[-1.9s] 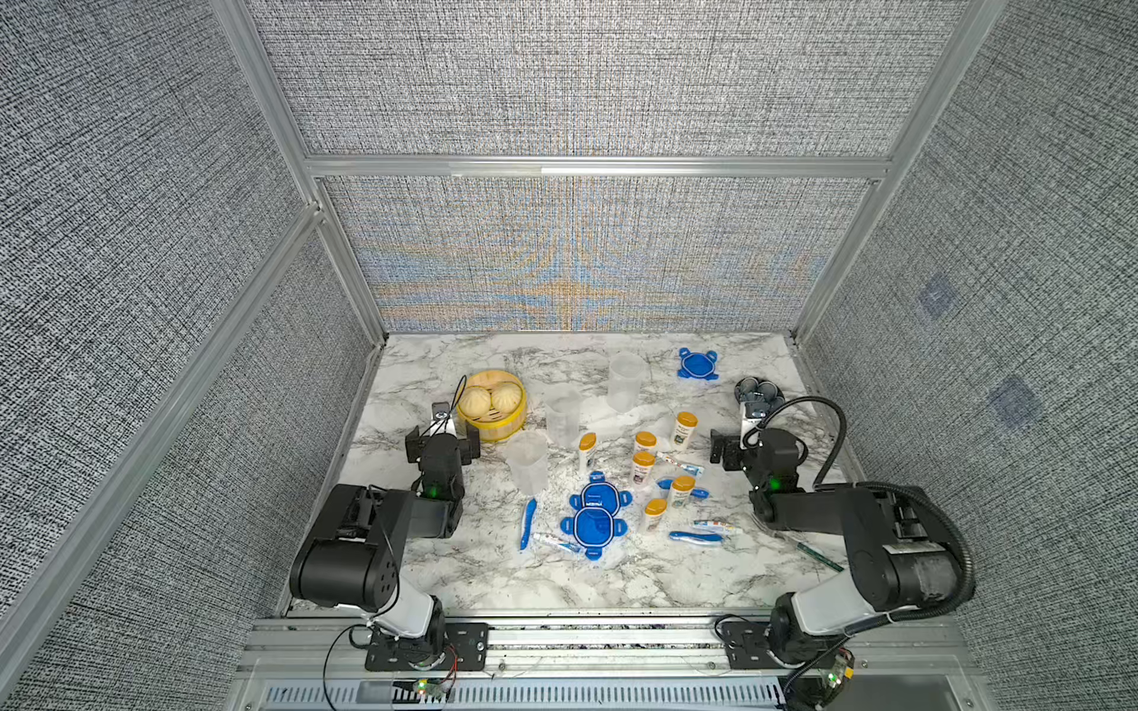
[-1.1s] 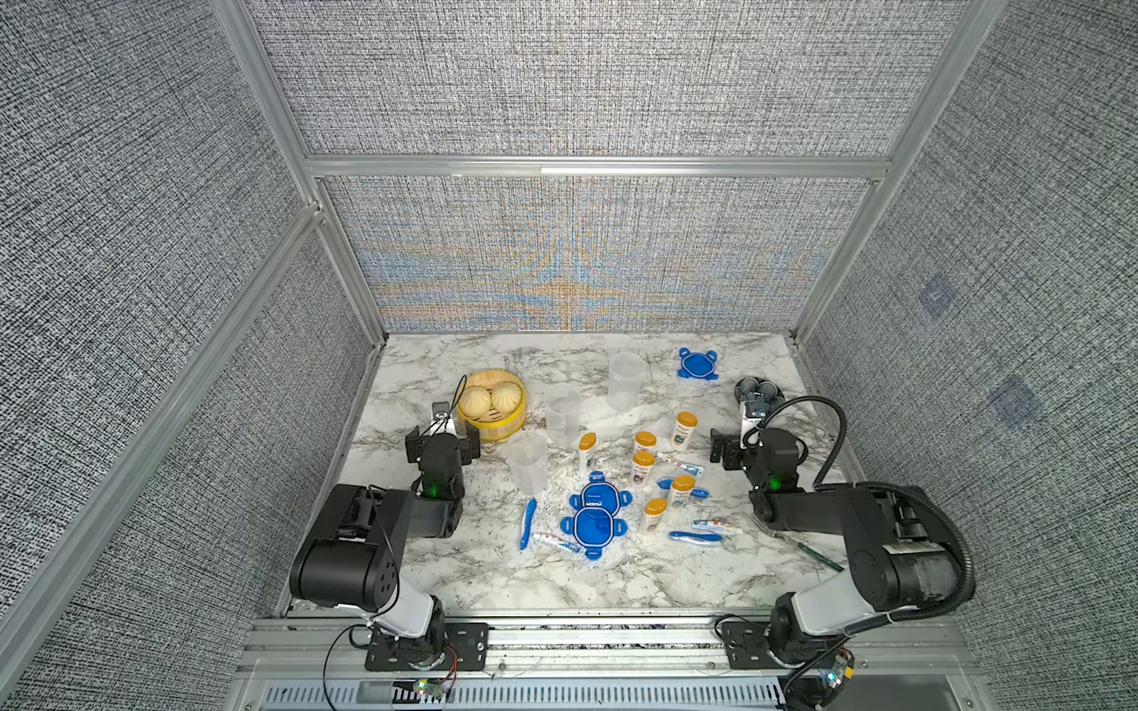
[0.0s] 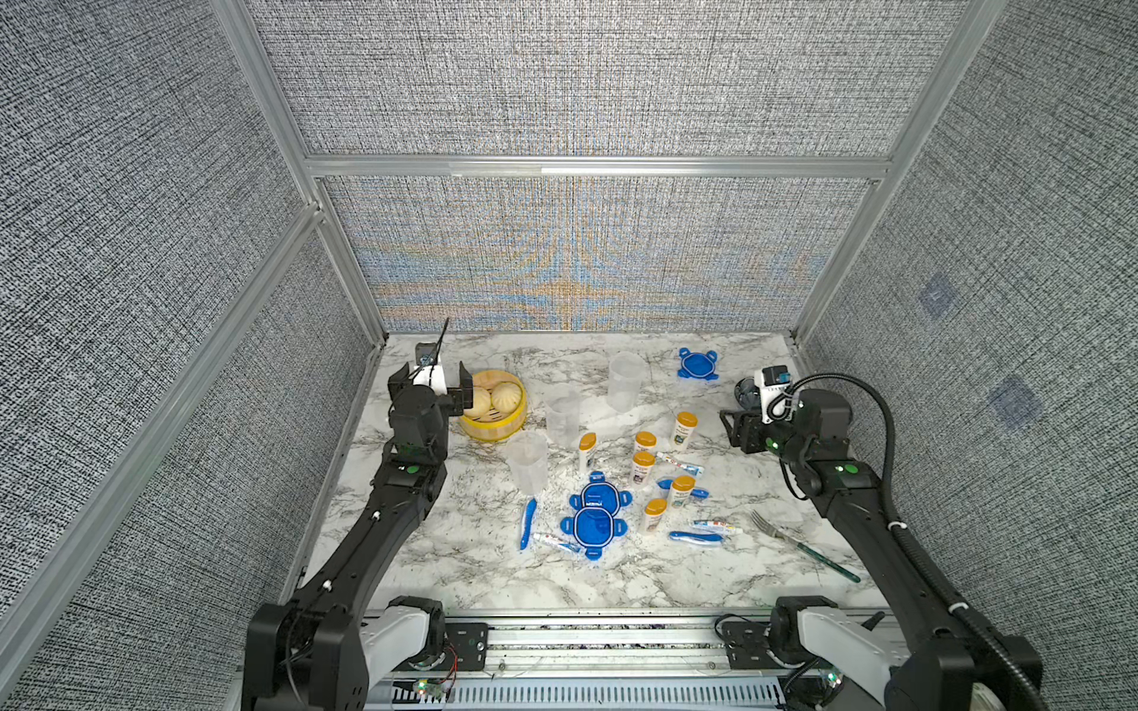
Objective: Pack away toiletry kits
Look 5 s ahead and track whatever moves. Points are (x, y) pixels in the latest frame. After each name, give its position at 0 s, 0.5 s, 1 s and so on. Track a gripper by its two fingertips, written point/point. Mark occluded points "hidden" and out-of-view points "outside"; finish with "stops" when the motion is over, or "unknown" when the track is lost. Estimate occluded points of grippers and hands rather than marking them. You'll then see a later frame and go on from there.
white bottle with orange cap: (685, 428) (685, 428) (685, 428) (683, 428) (685, 414) (673, 377) (648, 346) (641, 354) (634, 361) (630, 370) (628, 380)
robot's left gripper: (412, 366)/(461, 366) (536, 380)/(565, 407) (569, 384)/(592, 416) stops
robot's right gripper: (721, 413)/(750, 410) (699, 424)/(716, 417) (682, 416)/(697, 407) (679, 424)/(691, 414) (684, 421)/(688, 417) (685, 365)/(691, 360) (644, 330)/(651, 325) (638, 340)/(644, 337) (627, 356)/(633, 353) (624, 370)/(632, 365) (626, 356)/(639, 348)

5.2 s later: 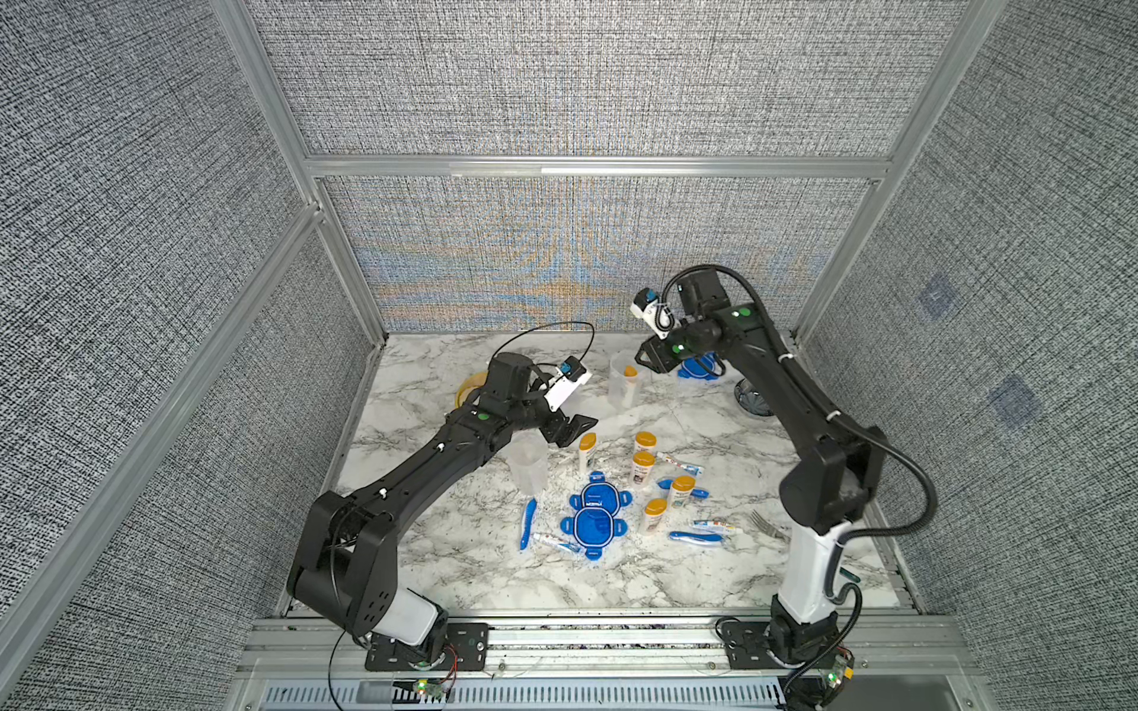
white bottle with orange cap: (644, 448) (644, 448) (644, 448) (648, 439) (657, 416) (645, 353) (632, 344) (629, 359) (626, 369) (619, 377) (617, 379)
robot's left gripper: (574, 391)/(595, 421) (580, 414)/(599, 445) (584, 415)/(603, 446) (584, 415)/(603, 446) (583, 415)/(602, 445) (582, 413)/(601, 442) (580, 411)/(599, 441) (580, 411)/(599, 441) (580, 411)/(599, 441) (580, 411)/(599, 440) (569, 414)/(591, 443)
robot's right gripper: (639, 360)/(652, 350) (647, 435)/(659, 424) (639, 439)/(649, 428) (641, 444)/(649, 434) (657, 414)/(663, 407) (650, 343)/(657, 338) (632, 337)/(639, 333) (628, 357)/(634, 354) (625, 364)/(631, 361) (621, 363)/(633, 356) (640, 379)/(658, 367)

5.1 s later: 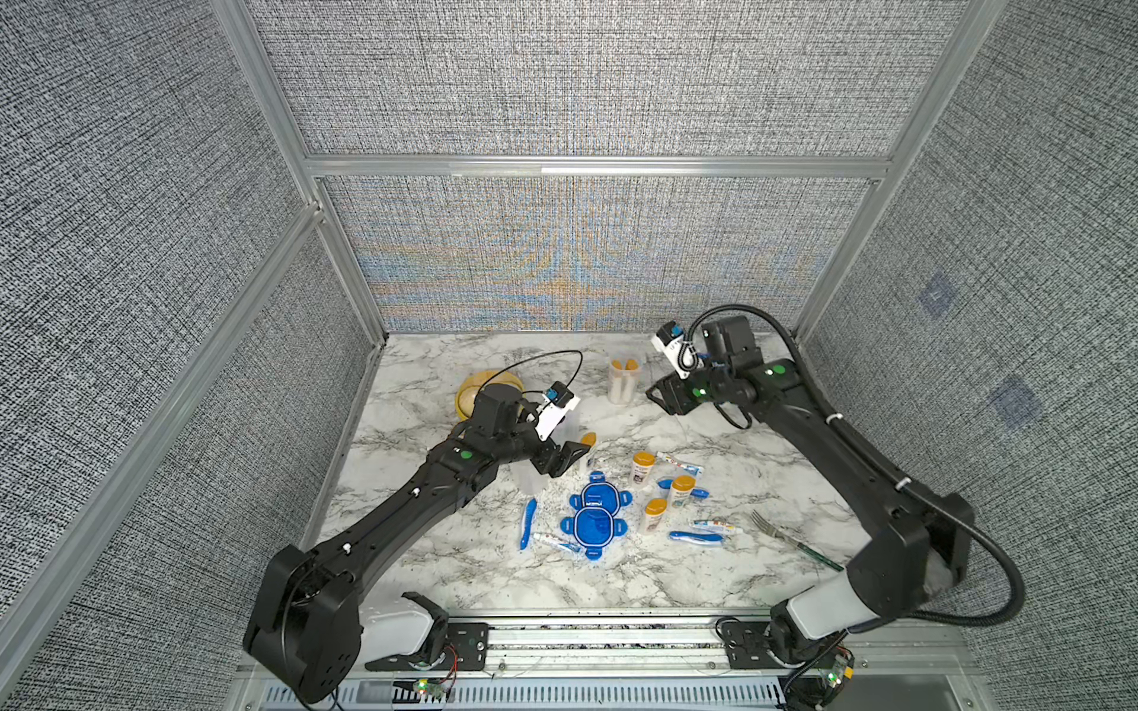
small toothpaste tube: (681, 466) (681, 466) (681, 466) (681, 466) (683, 465) (691, 459) (693, 454) (695, 444) (681, 410) (654, 381) (628, 351)
robot's left gripper: (565, 420)/(588, 448) (572, 436)/(593, 466) (582, 438)/(601, 469) (582, 437)/(601, 469) (579, 438)/(598, 470) (578, 437)/(597, 468) (577, 437)/(597, 469) (577, 438)/(597, 469) (580, 428)/(600, 456) (576, 420)/(598, 447) (572, 415)/(596, 443)
robot's right gripper: (648, 395)/(667, 383) (698, 439)/(720, 433) (705, 466)/(726, 464) (684, 459)/(704, 455) (679, 468)/(697, 462) (689, 457)/(704, 454) (676, 441)/(689, 438) (683, 429)/(688, 428) (642, 358)/(646, 356) (613, 320)/(618, 318) (614, 320)/(617, 317)

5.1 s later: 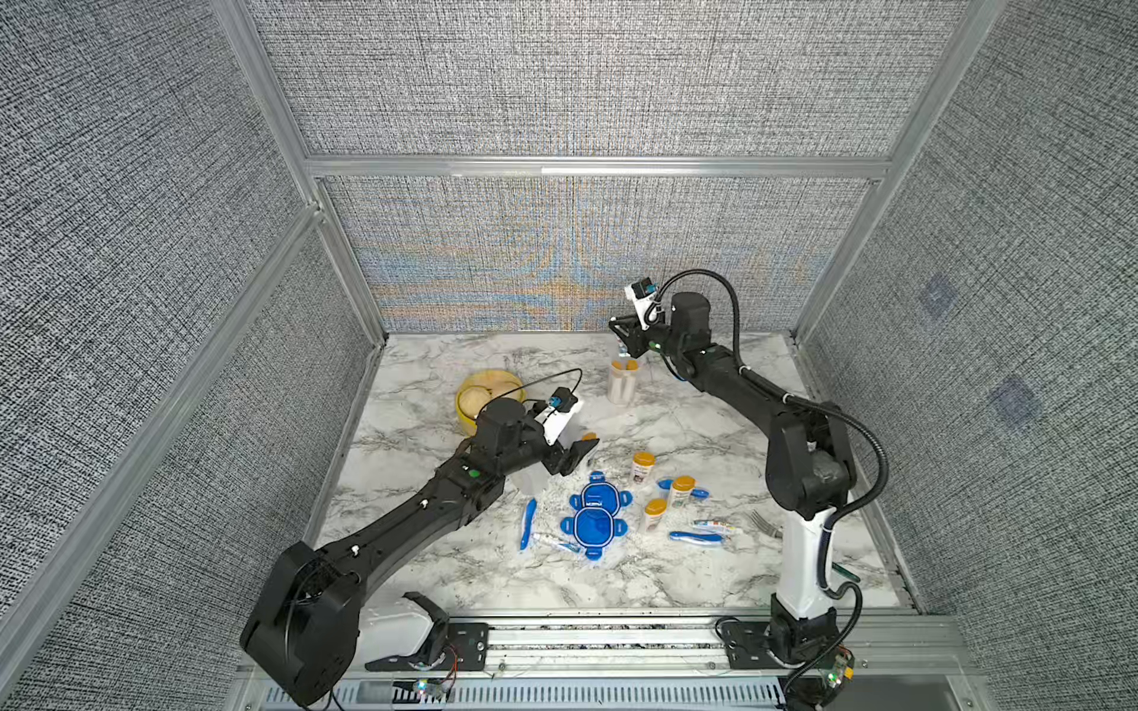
small toothpaste tube: (622, 345) (625, 362) (625, 375) stops
blue folding toothbrush: (683, 489) (683, 489) (683, 489) (683, 489) (683, 489) (683, 489) (683, 489) (692, 476) (699, 473) (693, 443) (661, 384)
robot's right gripper: (612, 322)/(616, 320) (612, 329)/(616, 326) (615, 328)/(626, 320) (681, 360)/(697, 357) (704, 471)/(725, 466) (692, 488)/(713, 482) (683, 491)/(705, 484) (694, 484)/(707, 481) (684, 466)/(700, 463) (688, 456)/(695, 455) (655, 358)/(663, 355)

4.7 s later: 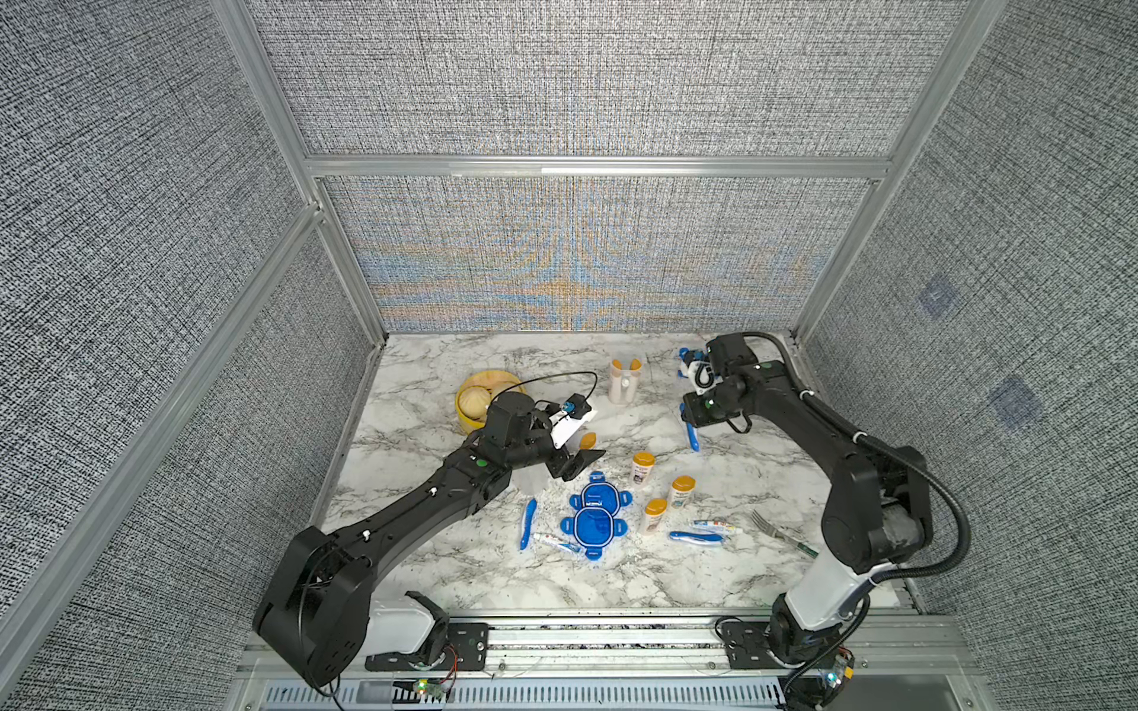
blue folding toothbrush: (690, 428) (636, 345) (625, 339) (626, 353) (624, 374) stops
robot's left gripper: (584, 419)/(603, 451) (576, 412)/(599, 443) (573, 409)/(596, 439) (572, 408)/(595, 438) (564, 405)/(591, 433) (567, 411)/(594, 437) (576, 405)/(602, 431) stops
robot's right gripper: (685, 417)/(692, 415) (631, 328)/(638, 325) (621, 326)/(628, 323) (622, 334)/(634, 328) (644, 335)/(660, 331) (704, 363)/(719, 367) (714, 329)/(729, 332) (711, 343)/(722, 345) (712, 352)/(721, 354) (713, 353)/(721, 355) (704, 360)/(712, 363)

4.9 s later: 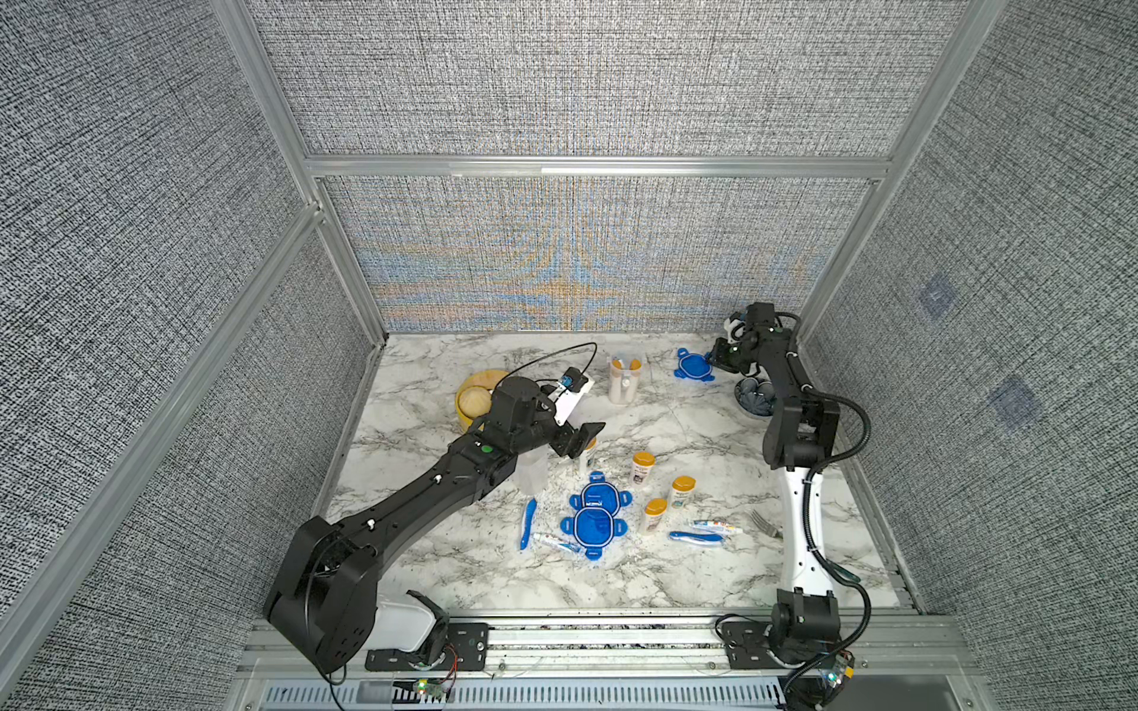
blue lid with tabs: (693, 366) (686, 368) (688, 367) (688, 366) (687, 366) (685, 362) (670, 345) (645, 339) (627, 355) (622, 343) (621, 324)
robot's left gripper: (576, 397)/(603, 424) (568, 406)/(595, 434) (565, 411)/(592, 439) (568, 413)/(594, 441) (580, 417)/(603, 447) (579, 415)/(602, 445) (568, 391)/(598, 427) (581, 331)/(611, 369) (600, 336)/(615, 365) (605, 346)/(607, 350) (599, 326)/(600, 330)
robot's right gripper: (707, 360)/(715, 363) (696, 360)/(704, 363) (706, 360)/(714, 362) (710, 364)/(718, 367) (707, 370)/(714, 374) (708, 368)/(708, 368) (692, 335)/(693, 335) (671, 326)/(672, 325) (653, 343)/(653, 342) (651, 338)/(660, 323) (651, 342)/(654, 349)

